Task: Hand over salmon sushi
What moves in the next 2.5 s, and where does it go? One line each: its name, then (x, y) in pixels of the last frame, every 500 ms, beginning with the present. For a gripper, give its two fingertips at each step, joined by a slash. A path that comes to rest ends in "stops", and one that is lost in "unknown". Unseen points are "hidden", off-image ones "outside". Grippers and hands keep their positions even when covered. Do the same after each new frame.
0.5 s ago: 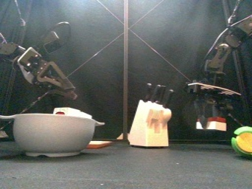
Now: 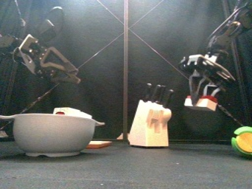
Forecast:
salmon sushi toy: (201, 103) (179, 57) (161, 58) (143, 55) (141, 58) (141, 58)
robot's left gripper: (75, 78)/(71, 69) (79, 50)/(71, 34) (93, 40)/(86, 21) (113, 51)/(109, 33) (118, 53)/(113, 33) (121, 55)/(117, 36)
robot's right gripper: (193, 103)/(207, 109) (176, 52)/(181, 68) (161, 41)/(161, 60) (142, 41)/(141, 60) (139, 44)/(138, 62) (139, 44)/(138, 62)

